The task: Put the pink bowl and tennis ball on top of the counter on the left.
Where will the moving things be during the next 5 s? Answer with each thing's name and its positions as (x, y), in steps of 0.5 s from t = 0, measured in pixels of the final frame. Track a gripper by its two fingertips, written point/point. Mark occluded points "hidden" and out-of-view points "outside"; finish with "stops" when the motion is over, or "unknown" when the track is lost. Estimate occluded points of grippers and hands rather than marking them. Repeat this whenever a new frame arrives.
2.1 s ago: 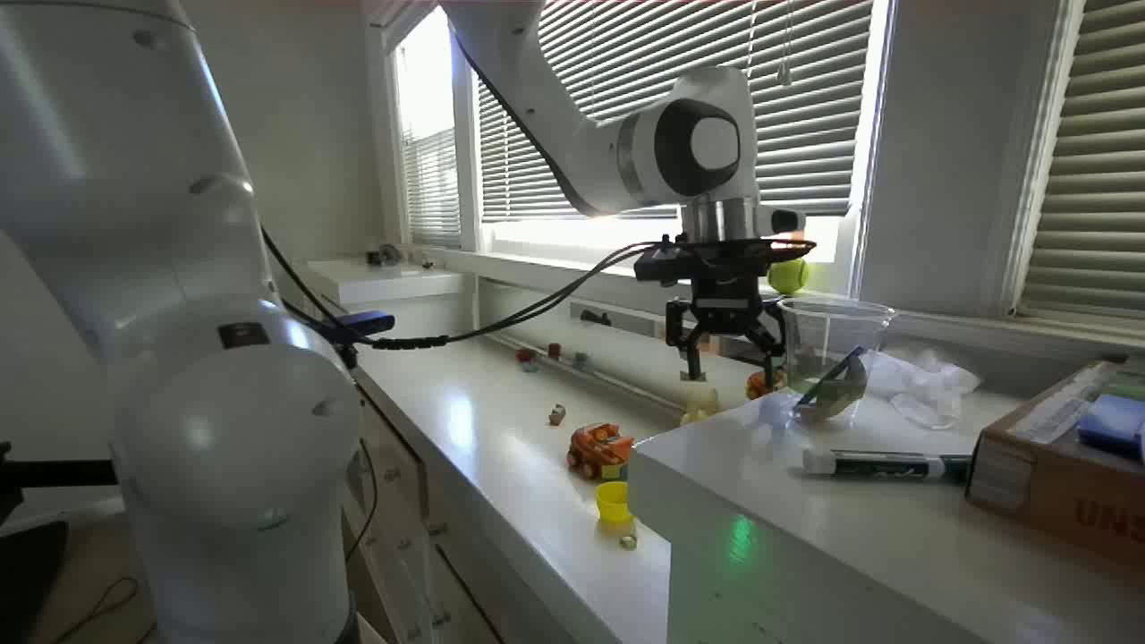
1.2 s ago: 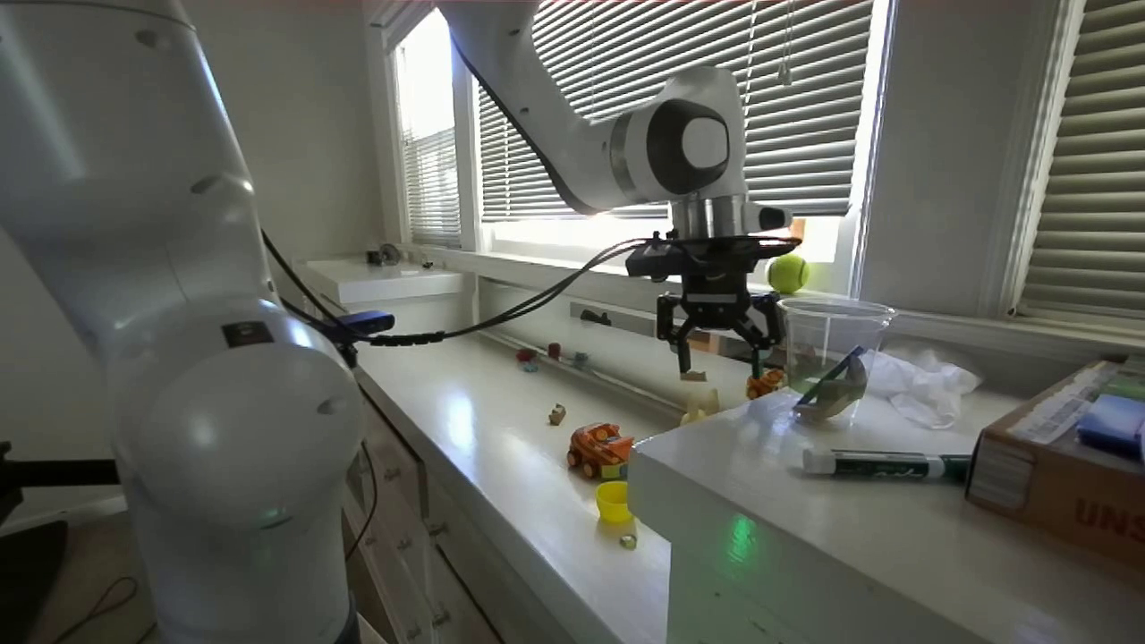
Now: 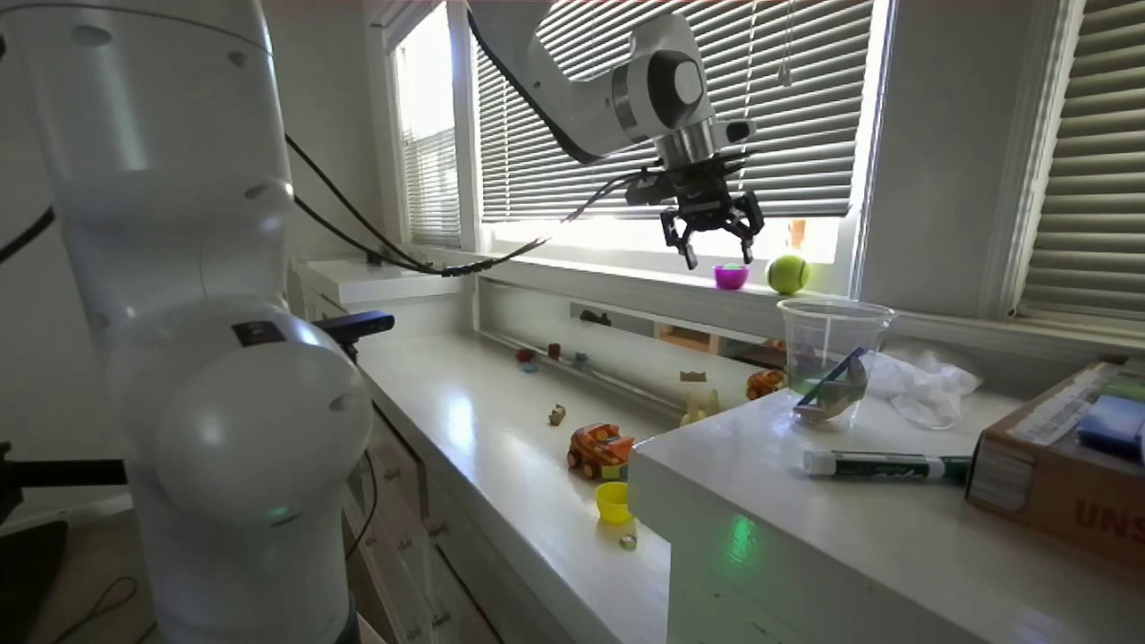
small pink bowl: (730, 277) (730, 277) (730, 277) (730, 277) (725, 277) (688, 291) (649, 319) (634, 355) (618, 383) (612, 398) (607, 412)
gripper: (748, 260)/(697, 266) (755, 261)/(705, 266) (758, 268)/(709, 272) (752, 275)/(712, 277) (746, 274)/(715, 276) (709, 284)/(678, 286) (667, 319)/(635, 321) (653, 360)/(622, 360) (630, 389)/(600, 387) (618, 415)/(588, 413) (616, 423)/(587, 422)

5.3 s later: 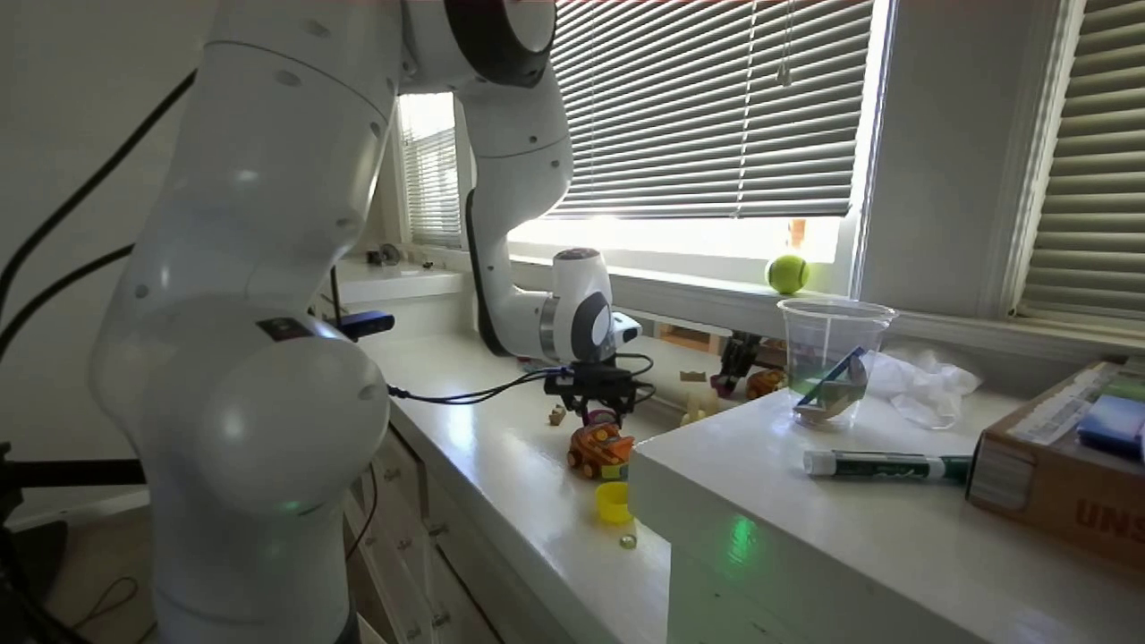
yellow-green tennis ball: (787, 274) (787, 274) (787, 274) (787, 274) (787, 274) (787, 274) (787, 274) (787, 274) (787, 274) (784, 274) (742, 274)
gripper: (617, 425)/(588, 424) (620, 424)/(586, 424) (629, 393)/(585, 393) (680, 345)/(635, 346) (689, 312)/(647, 311) (730, 268)/(689, 264) (771, 247)/(726, 244) (802, 259)/(755, 254) (812, 268)/(764, 262) (806, 276)/(772, 272) (760, 276)/(727, 273)

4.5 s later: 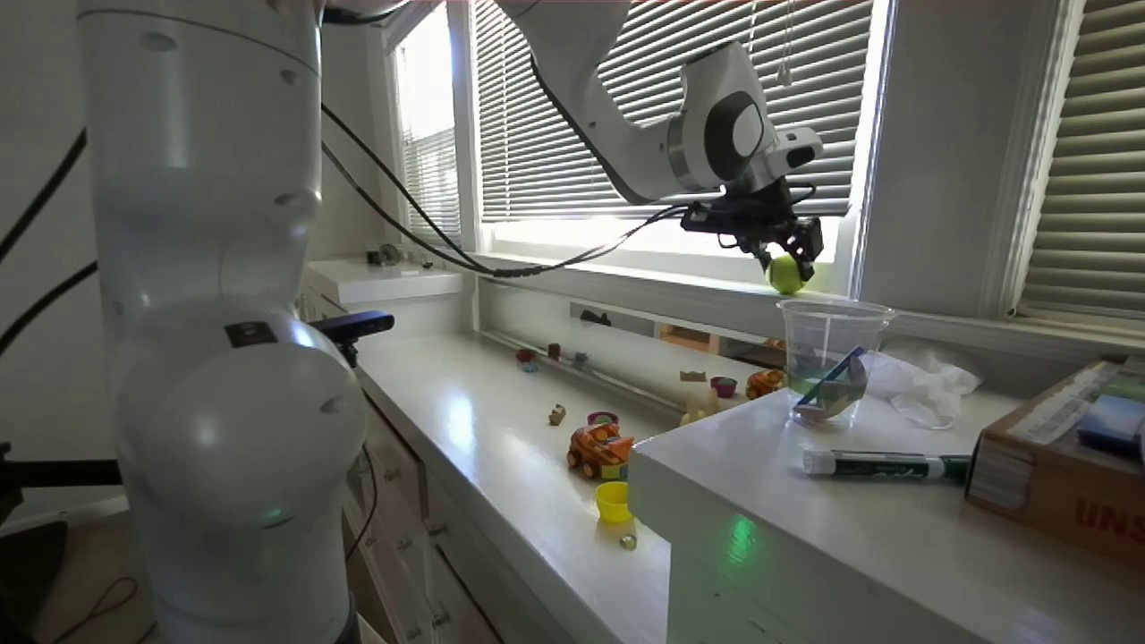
yellow-green tennis ball: (787, 274) (745, 274) (694, 300) (642, 327) (634, 357) (640, 380) (649, 393) (656, 406) (662, 416) stops
gripper: (806, 276)/(772, 272) (766, 276)/(733, 272) (688, 296)/(655, 294) (651, 330)/(617, 327) (649, 366)/(617, 362) (657, 385)/(625, 380) (665, 400)/(634, 394) (676, 412)/(645, 406) (677, 421)/(647, 416) stops

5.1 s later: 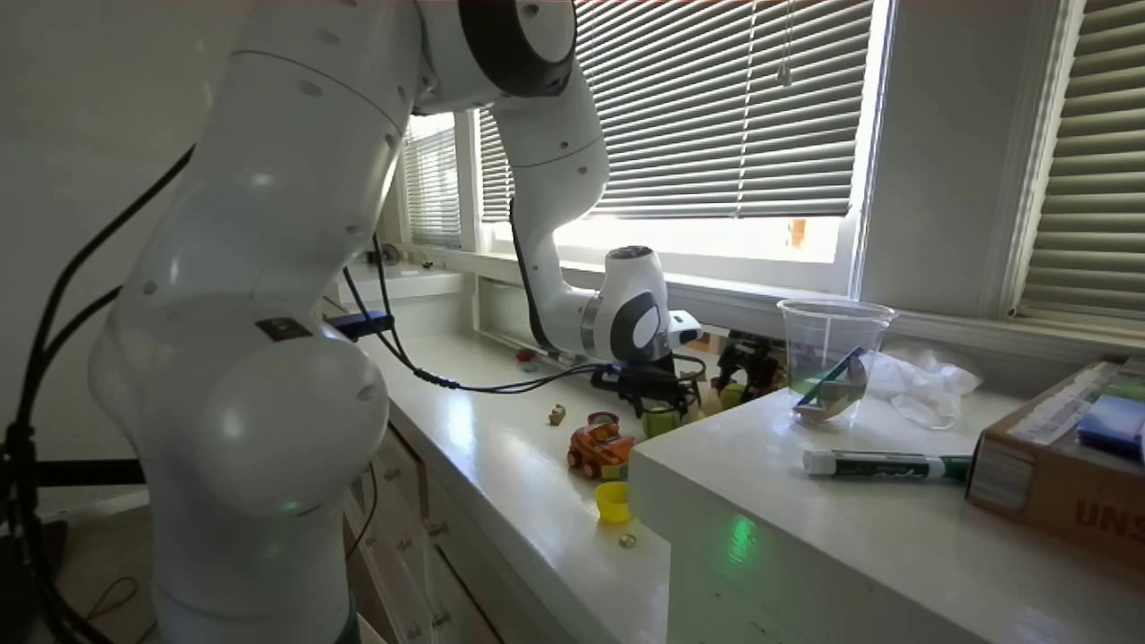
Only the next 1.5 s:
gripper: (682, 423)/(641, 415) (684, 398)/(640, 392) (685, 362)/(642, 363) (627, 320)/(585, 324)

